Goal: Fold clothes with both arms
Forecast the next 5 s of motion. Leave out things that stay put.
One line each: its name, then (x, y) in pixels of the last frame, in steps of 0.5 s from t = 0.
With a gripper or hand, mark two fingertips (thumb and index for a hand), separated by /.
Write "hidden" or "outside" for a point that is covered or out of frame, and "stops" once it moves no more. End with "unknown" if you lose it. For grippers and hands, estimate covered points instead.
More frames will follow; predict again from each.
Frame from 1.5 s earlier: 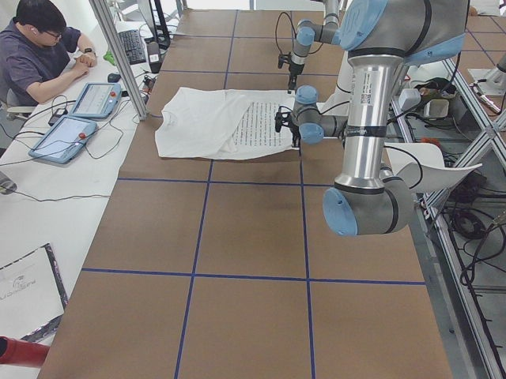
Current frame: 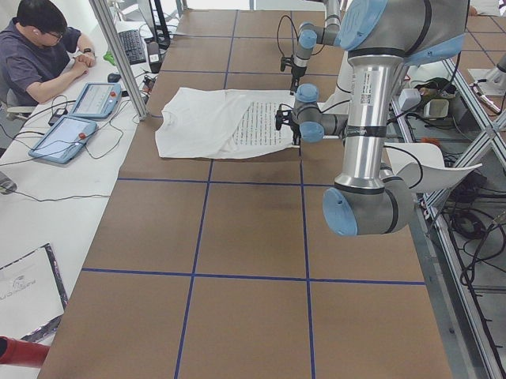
white printed T-shirt: (226, 124) (233, 120) (240, 117) (243, 116) (241, 118) (240, 120) (237, 121) stops
robot's left gripper: (294, 144)/(294, 144) (294, 144)/(294, 143) (301, 134)/(301, 134) (316, 107)/(316, 106) (290, 100)/(290, 99) (258, 112)/(258, 112) (237, 131)/(237, 130) (227, 139)/(227, 139) (224, 143)/(224, 143) (222, 144)/(223, 142) (224, 144)/(229, 133)
robot's right gripper: (292, 94)/(292, 90) (292, 91)/(292, 91) (298, 73)/(298, 72) (306, 48)/(306, 47) (290, 45)/(290, 44) (261, 54)/(262, 54) (243, 69)/(243, 69) (236, 76)/(236, 76) (235, 79)/(235, 78) (234, 79)/(235, 78) (232, 76)/(234, 68)

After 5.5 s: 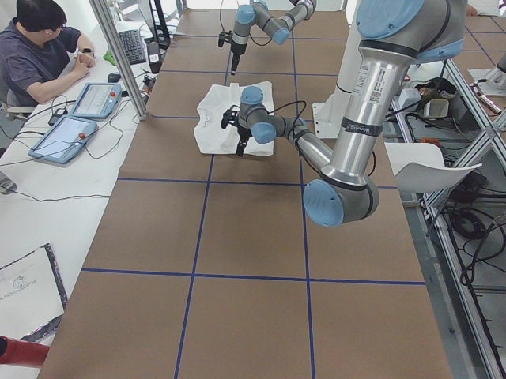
white printed T-shirt: (235, 120) (235, 120) (235, 120) (234, 120) (231, 126) (227, 135) (223, 136) (220, 138) stops
robot's left gripper: (242, 157)/(249, 142) (258, 159)/(262, 143) (266, 154)/(269, 144) (269, 148)/(269, 148) (252, 160)/(252, 160) (210, 173)/(210, 173) (176, 167)/(176, 167) (176, 166)/(183, 158) (183, 165)/(194, 152) stops
robot's right gripper: (233, 74)/(235, 63) (233, 74)/(235, 63) (234, 75)/(236, 64) (235, 75)/(237, 65) (235, 76)/(237, 66) (235, 77)/(237, 66) (235, 77)/(237, 67) (233, 85)/(237, 75) (234, 100)/(240, 92) (242, 104)/(250, 96) (248, 106)/(256, 99)

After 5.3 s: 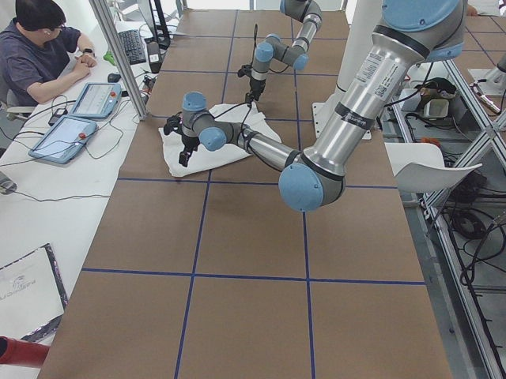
white printed T-shirt: (217, 139) (221, 136) (226, 134) (232, 131) (236, 130) stops
robot's right gripper: (249, 106)/(256, 100) (251, 105)/(254, 103) (259, 101)/(259, 100) (276, 102)/(277, 101) (283, 100)/(283, 100) (273, 97)/(277, 90) (253, 100)/(256, 89) (235, 114)/(239, 102) (227, 127)/(231, 114) (230, 126)/(233, 112) (233, 110)/(233, 94)

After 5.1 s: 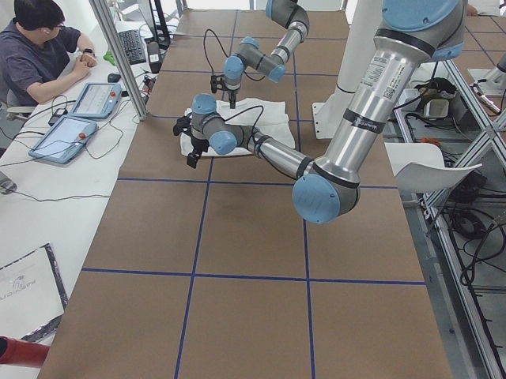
robot's right gripper: (232, 102)/(231, 86) (230, 91)/(228, 76) (238, 112)/(239, 100) (248, 122)/(249, 110) (252, 124)/(253, 117) (254, 122)/(255, 121) (253, 119)/(253, 119) (254, 110)/(254, 110) (255, 109)/(255, 101) (258, 110)/(258, 99) (266, 116)/(267, 105)

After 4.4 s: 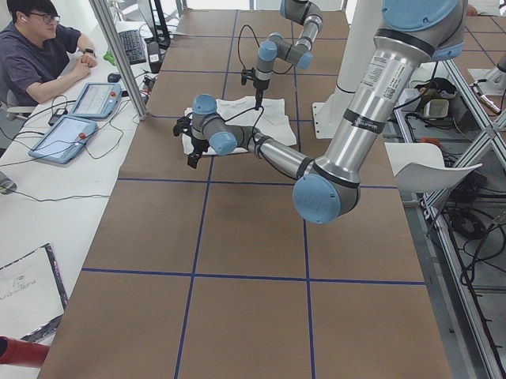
hand on the left: (85, 65)/(91, 69) (85, 65)/(91, 69) (85, 65)/(91, 69) (85, 65)/(91, 69) (86, 64)/(91, 69) (86, 64)/(92, 69) (85, 60)/(90, 65) (81, 52)/(87, 56) stops
robot's left gripper: (194, 167)/(205, 152) (194, 167)/(205, 152) (194, 167)/(205, 152) (194, 166)/(205, 152) (194, 166)/(205, 152) (194, 167)/(205, 152) (194, 167)/(205, 152) (194, 167)/(205, 152) (208, 155)/(217, 140) (252, 140)/(254, 123) (279, 146)/(277, 130)
robot's right gripper: (257, 110)/(257, 98) (265, 116)/(266, 104) (267, 118)/(268, 105) (262, 117)/(264, 104) (260, 118)/(262, 105) (261, 116)/(264, 103) (265, 109)/(267, 95) (274, 96)/(274, 81) (275, 89)/(274, 77) stops

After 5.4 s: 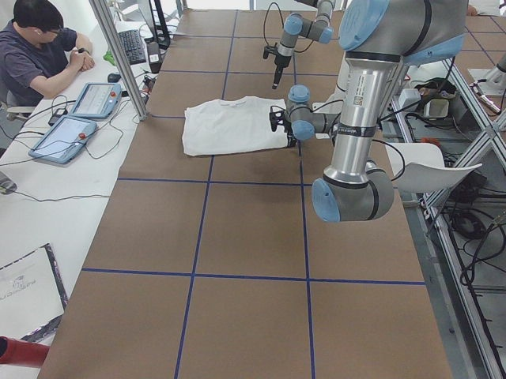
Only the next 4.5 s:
robot's left gripper: (289, 147)/(286, 133) (289, 145)/(287, 138) (289, 145)/(288, 138) (290, 142)/(289, 141) (290, 137)/(290, 137) stops
robot's right gripper: (274, 88)/(276, 80) (275, 89)/(277, 81) (275, 90)/(277, 81) (277, 92)/(282, 84) (280, 97)/(289, 91) (279, 102)/(288, 96) (278, 104)/(286, 99) (278, 106)/(286, 102) (279, 107)/(285, 103) (282, 106)/(282, 105)

